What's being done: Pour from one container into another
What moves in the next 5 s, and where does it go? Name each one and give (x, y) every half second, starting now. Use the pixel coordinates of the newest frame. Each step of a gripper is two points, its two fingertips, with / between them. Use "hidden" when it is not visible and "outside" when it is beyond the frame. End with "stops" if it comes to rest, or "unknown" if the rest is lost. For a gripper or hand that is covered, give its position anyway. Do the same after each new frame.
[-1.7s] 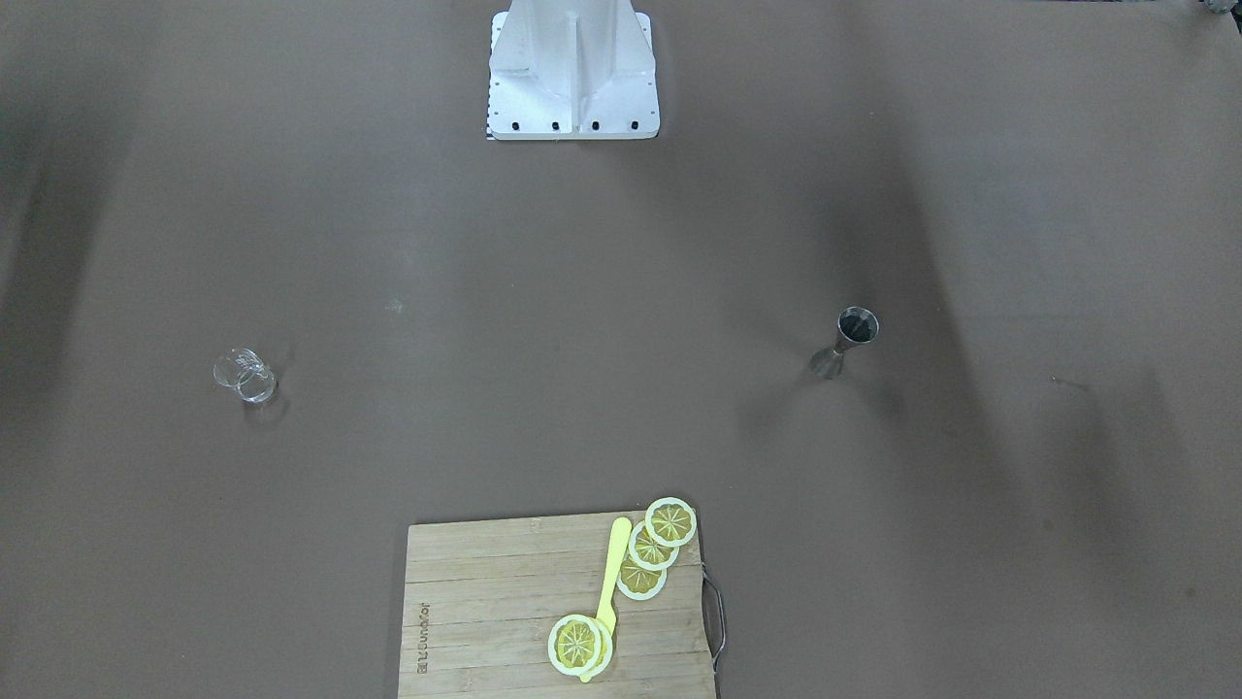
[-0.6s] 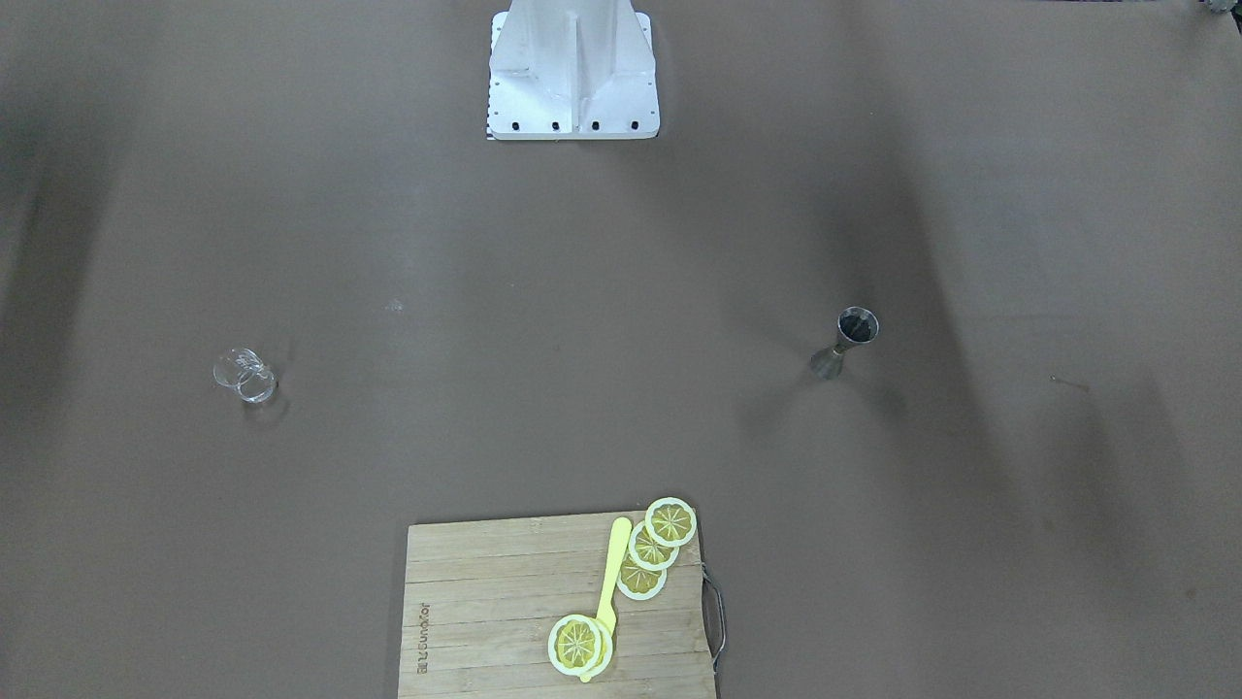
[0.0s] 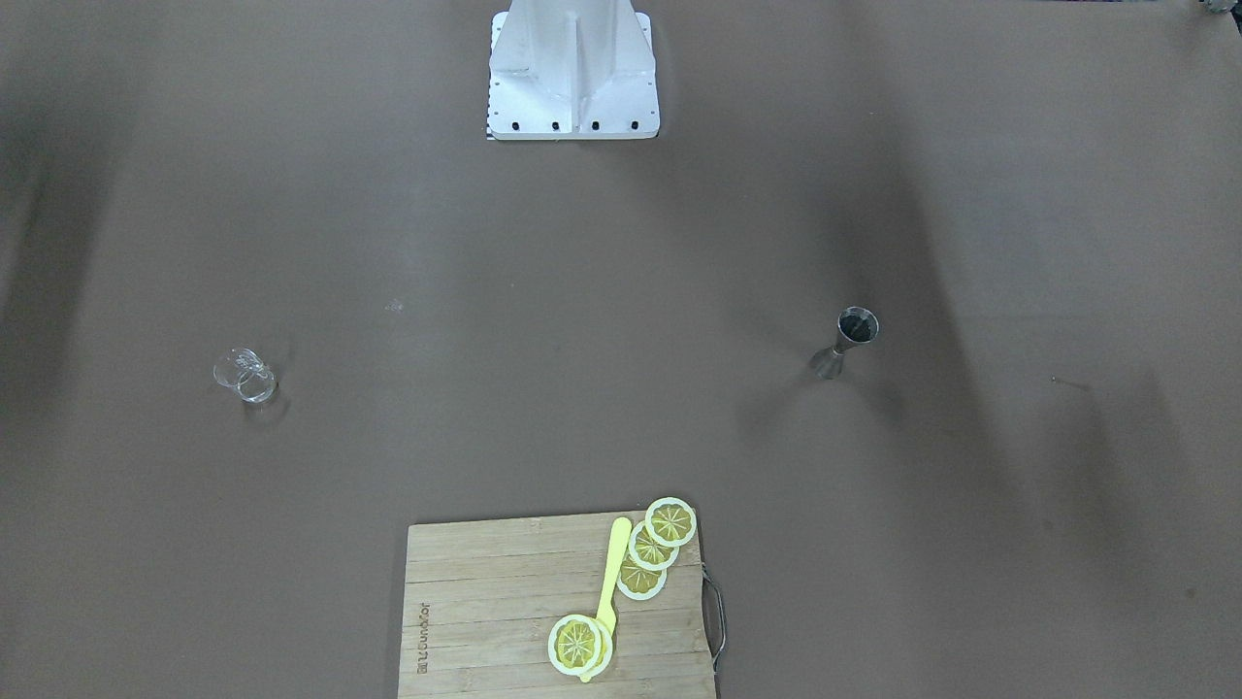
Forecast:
robot's left gripper: outside outside outside outside outside outside outside outside outside (1213, 235)/(1164, 272) (1103, 232)/(1049, 268)
robot's right gripper: outside outside outside outside outside outside outside outside outside (16, 292)/outside (24, 309)/outside

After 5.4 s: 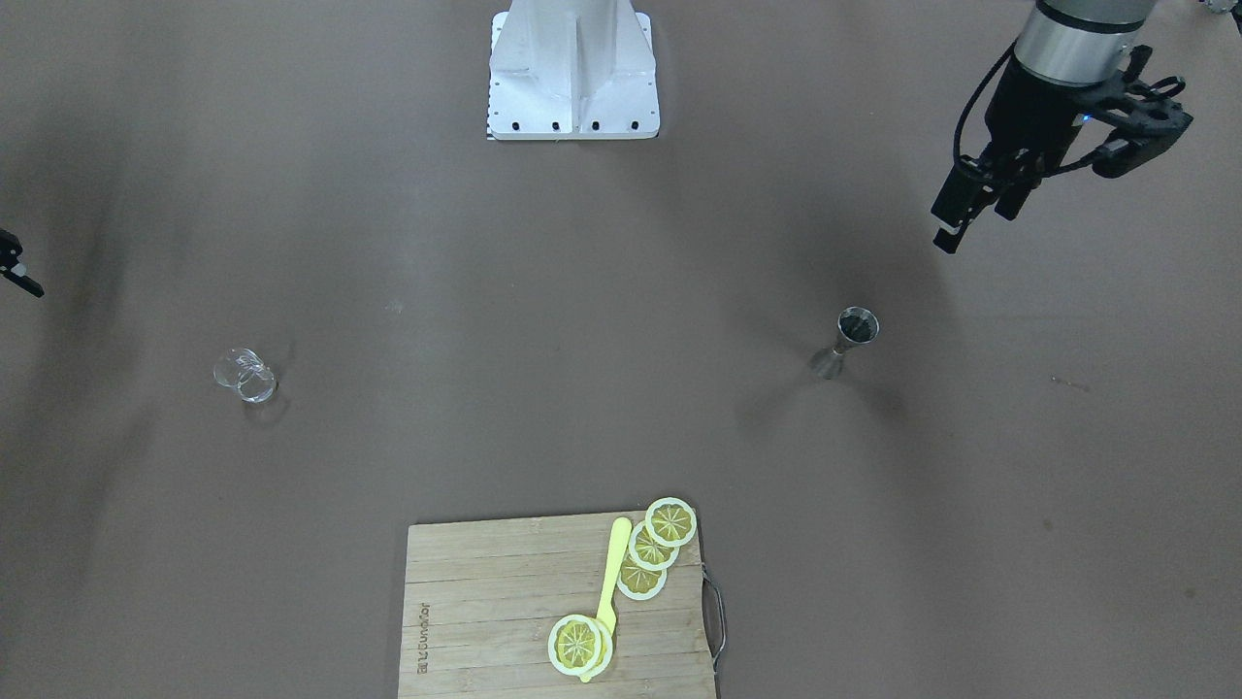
robot's left gripper: (1001, 219)/(946, 249) (915, 205)/(862, 229) (881, 208)/(825, 227) (867, 246)/(810, 267) (860, 266)/(802, 288) (853, 280)/(796, 301) (862, 295)/(804, 316) (863, 308)/(807, 328) (876, 319)/(820, 340) (876, 331)/(821, 354) (870, 341)/(818, 362)
robot's right gripper: (39, 294)/outside (66, 279)/outside (81, 283)/(25, 350) (95, 298)/(53, 367) (106, 319)/(71, 389) (128, 334)/(92, 404) (171, 354)/(125, 420) (208, 341)/(164, 403) (226, 335)/(185, 397) (237, 334)/(197, 395) (243, 333)/(205, 394)

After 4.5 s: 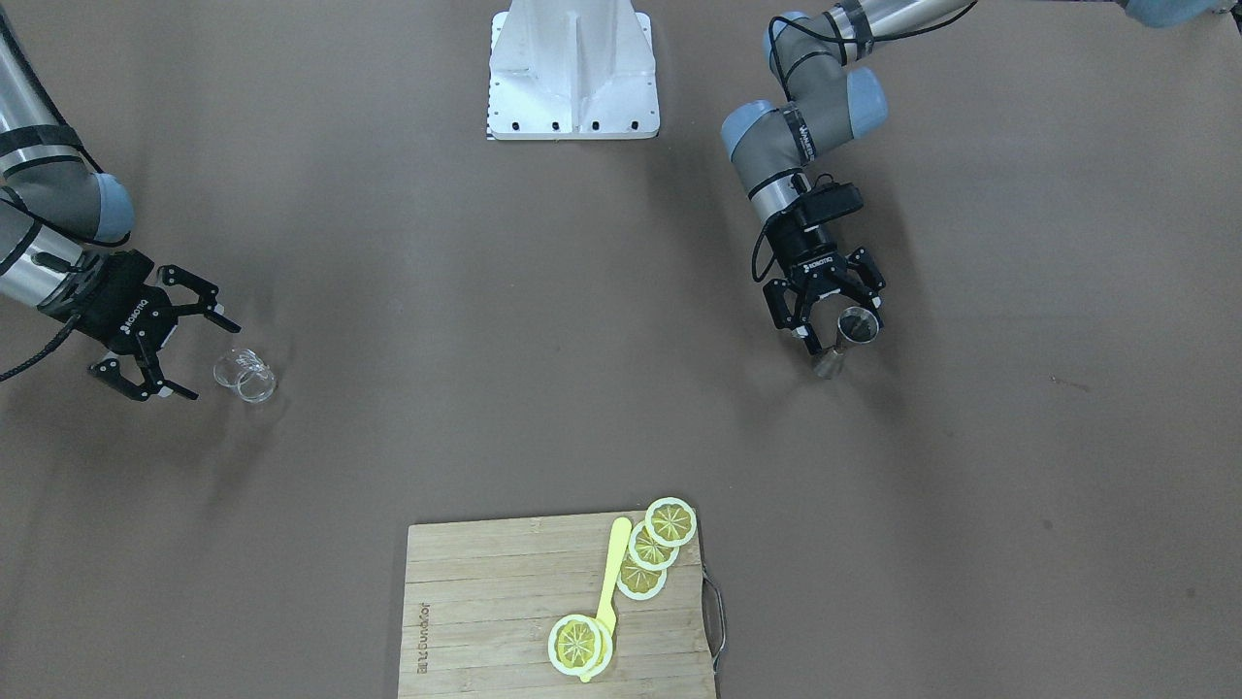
steel double-cone jigger: (844, 342) (844, 342) (844, 342) (845, 342) (846, 343) (847, 346) (848, 349) (785, 346) (711, 336) (643, 305) (621, 275)
robot's left gripper: (877, 331)/(822, 354) (869, 340)/(817, 362) (869, 348)/(824, 367) (867, 354)/(834, 368) (862, 361)/(846, 368) (867, 362)/(853, 369) (870, 373)/(853, 379) (809, 373)/(790, 376) (718, 373)/(699, 371) (645, 338)/(627, 331) (604, 300)/(589, 291)
robot's right gripper: (236, 334)/(197, 395) (243, 333)/(205, 395) (245, 333)/(207, 394) (246, 332)/(208, 393) (251, 318)/(217, 381) (243, 308)/(210, 371) (237, 324)/(201, 385) (237, 345)/(197, 404) (245, 356)/(204, 414) (251, 357)/(210, 415) (258, 356)/(217, 413)

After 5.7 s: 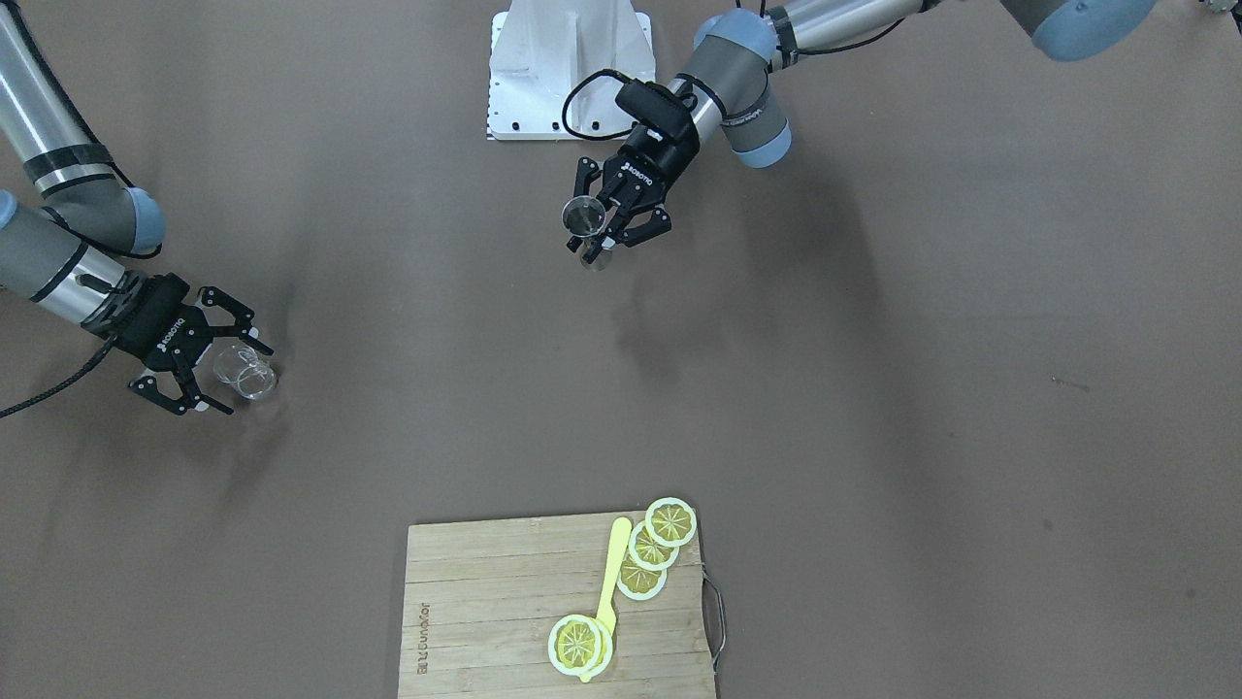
small clear glass cup: (245, 375) (245, 375) (245, 375) (245, 375) (245, 375) (245, 375) (245, 374) (246, 373) (255, 366) (272, 353) (290, 339)
steel double-cone jigger: (588, 231) (584, 233) (580, 234) (572, 232) (558, 227) (544, 222) (546, 227) (548, 232) (547, 239) (542, 247) (538, 256)
robot's left gripper: (583, 262)/(570, 253) (586, 260)/(573, 250) (574, 261)/(562, 251) (568, 268)/(556, 257) (545, 259)/(535, 247) (534, 252)/(524, 239) (532, 256)/(522, 244) (535, 261)/(525, 248) (541, 267)/(531, 255) (541, 274)/(531, 262) (528, 283)/(518, 271)
robot's right gripper: (269, 356)/(231, 410) (270, 358)/(236, 408) (270, 360)/(236, 408) (269, 360)/(237, 407) (270, 361)/(238, 407) (272, 361)/(241, 406) (274, 361)/(245, 404) (274, 365)/(249, 402) (274, 368)/(253, 399) (285, 361)/(264, 393) (319, 335)/(299, 369)

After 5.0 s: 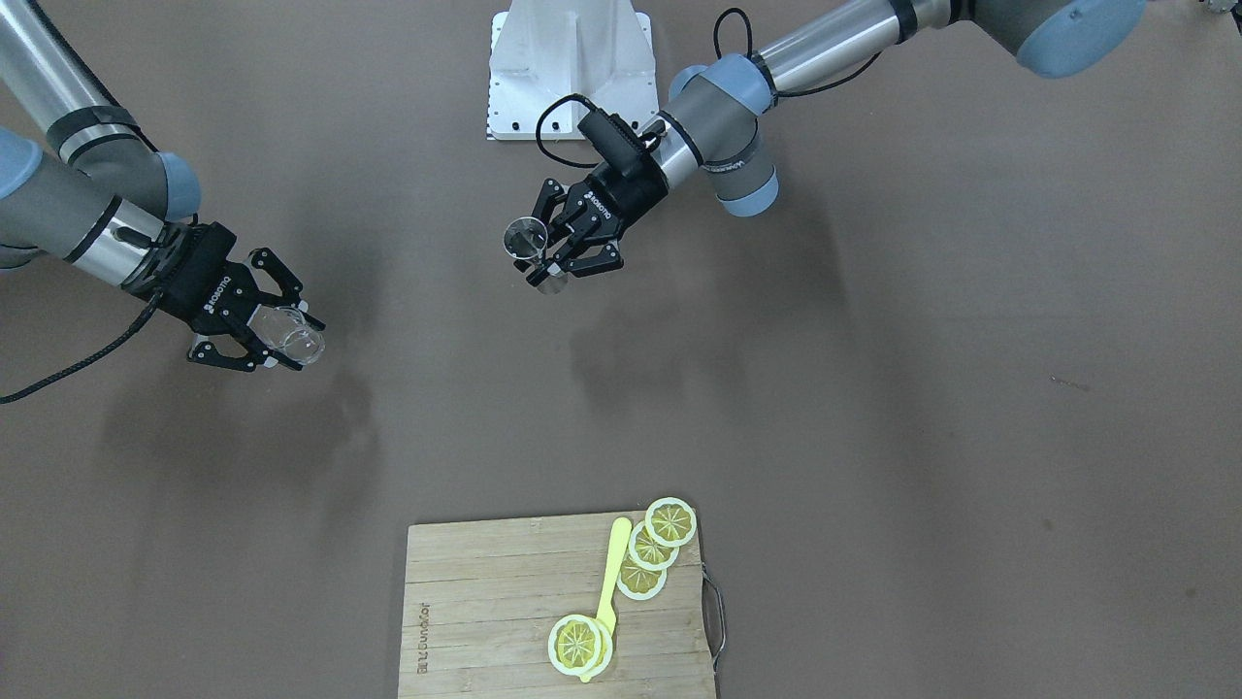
small clear glass cup: (291, 338) (327, 269) (357, 223) (376, 223) (394, 223) (404, 224) (412, 225) (419, 225) (433, 238) (447, 251) (455, 256)
steel double-cone jigger: (538, 256) (540, 261) (542, 266) (544, 272) (547, 278) stops
robot's left gripper: (528, 284)/(517, 271) (529, 290)/(519, 278) (533, 297)/(523, 285) (537, 303)/(526, 290) (539, 308)/(529, 296) stops
robot's right gripper: (321, 331)/(301, 366) (366, 255)/(347, 292) (404, 205)/(386, 243) (406, 218)/(395, 252) (405, 233)/(398, 267) (402, 236)/(392, 271) (410, 234)/(401, 269) (418, 233)/(409, 269) (428, 234)/(420, 271) (439, 250)/(434, 287) (448, 273)/(447, 310)

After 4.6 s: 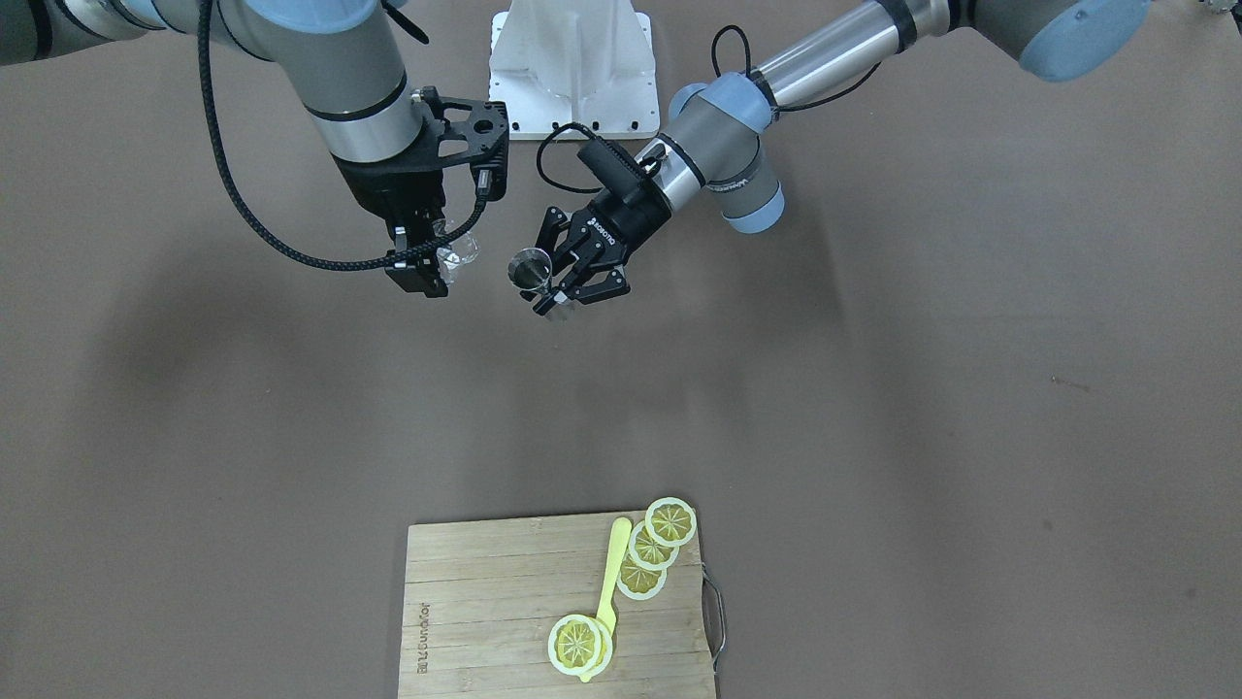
small clear glass cup: (450, 254) (456, 257) (462, 260) (459, 252) (453, 242) (452, 239) (465, 256) (478, 272) (484, 268) stops
robot's right gripper: (442, 257)/(438, 294) (450, 275)/(450, 312) (452, 270)/(452, 308) (450, 255)/(449, 294) (449, 238)/(452, 276) (435, 230)/(439, 269) (446, 248)/(450, 287) (461, 263)/(466, 302) (472, 260)/(479, 300) (466, 249)/(475, 289) (458, 250)/(466, 291)

